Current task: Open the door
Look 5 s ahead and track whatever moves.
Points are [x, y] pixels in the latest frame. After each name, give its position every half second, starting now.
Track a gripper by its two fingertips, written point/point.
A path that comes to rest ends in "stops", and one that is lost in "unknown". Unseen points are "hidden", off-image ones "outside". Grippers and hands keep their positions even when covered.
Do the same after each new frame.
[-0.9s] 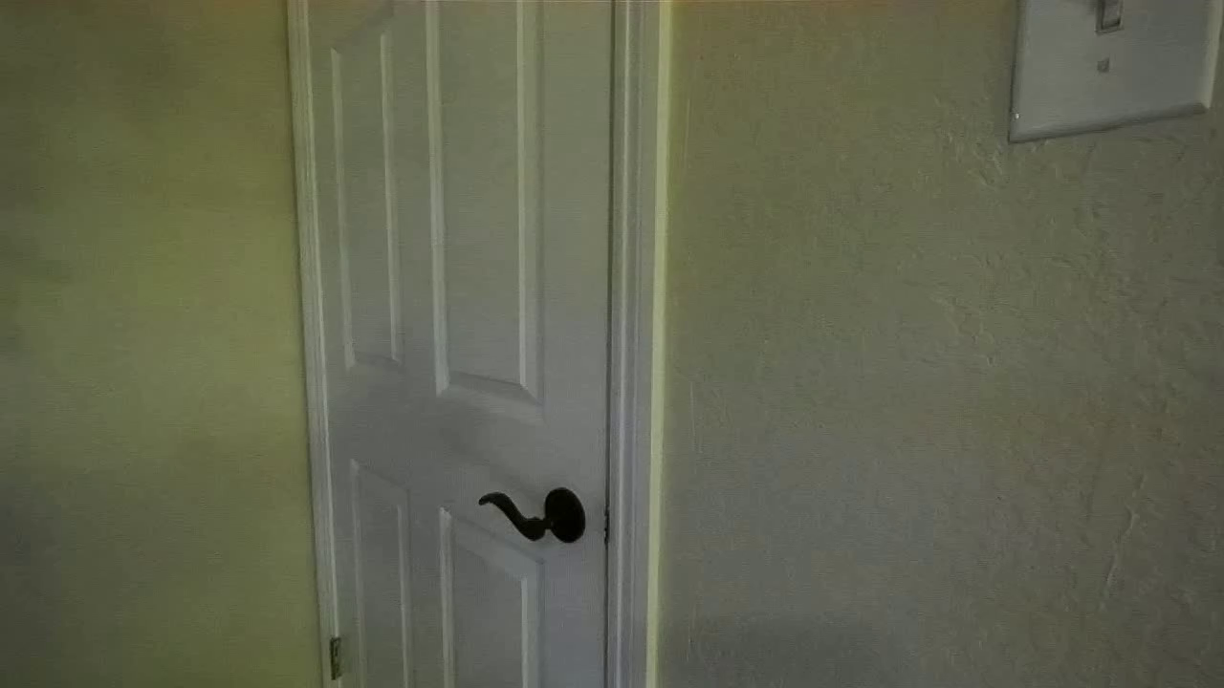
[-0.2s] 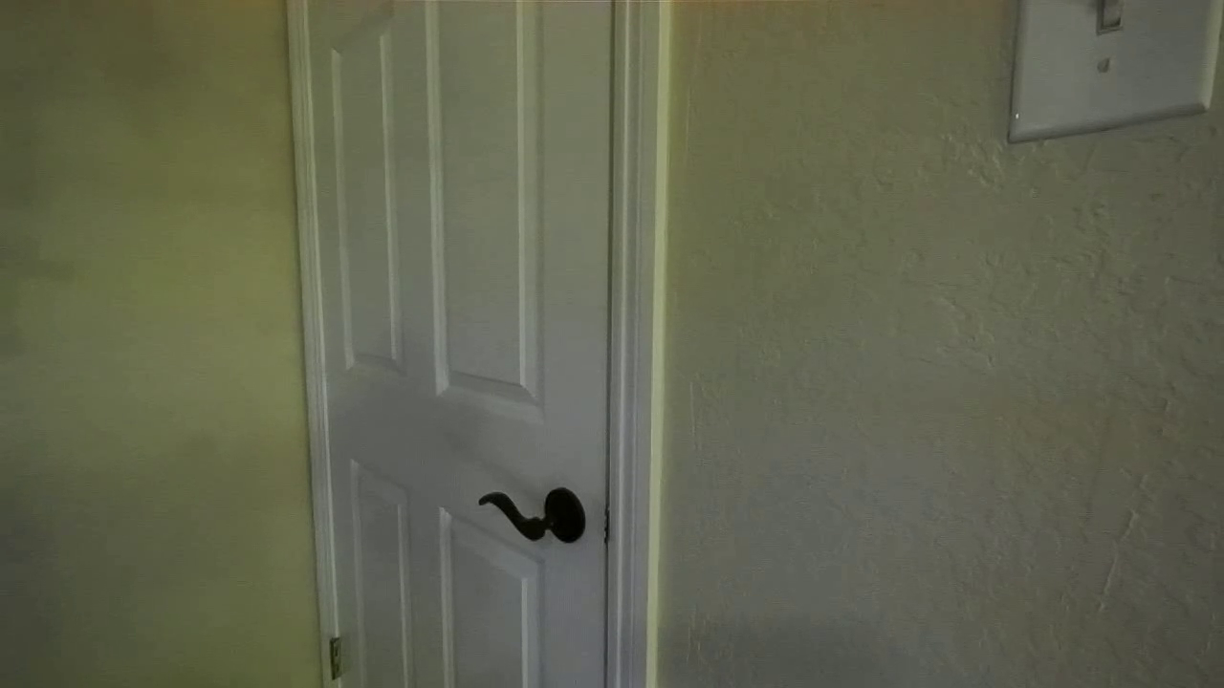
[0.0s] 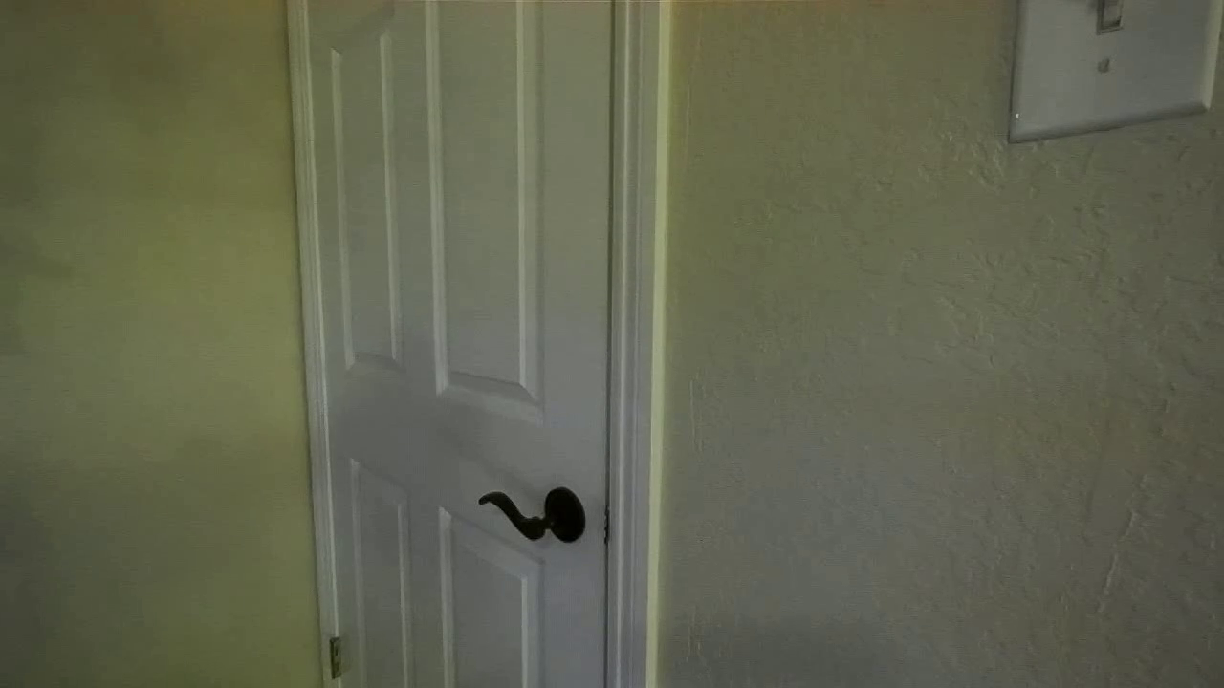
black two-finger gripper: outside outside [29, 478]/[0, 570] [39, 479]/[1, 571] [132, 527]/[21, 619] [265, 511]/[180, 591] [399, 495]/[338, 562] [420, 497]/[363, 561] [459, 492]/[409, 553] [487, 481]/[440, 540] [506, 475]/[464, 531]

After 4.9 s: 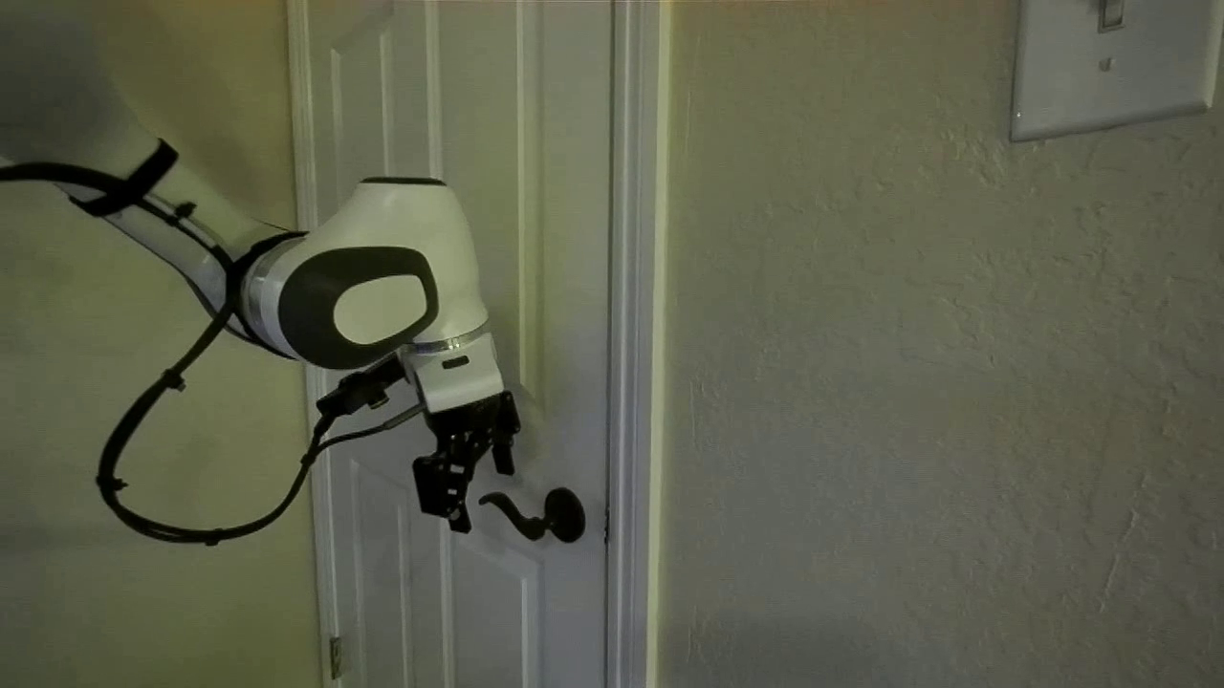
white panelled door with dark lever handle: [467, 338] [467, 338] [467, 338] [467, 338] [467, 338] [464, 338] [448, 338] [408, 340] [337, 338] [277, 335] [262, 333]
black two-finger gripper: [505, 474]/[461, 531] [514, 483]/[481, 531] [521, 502]/[493, 544] [528, 522]/[504, 558] [535, 537]/[514, 568] [516, 544]/[495, 577] [477, 560]/[455, 595] [399, 580]/[372, 613] [281, 575]/[234, 628] [135, 546]/[88, 623] [8, 506]/[0, 592]

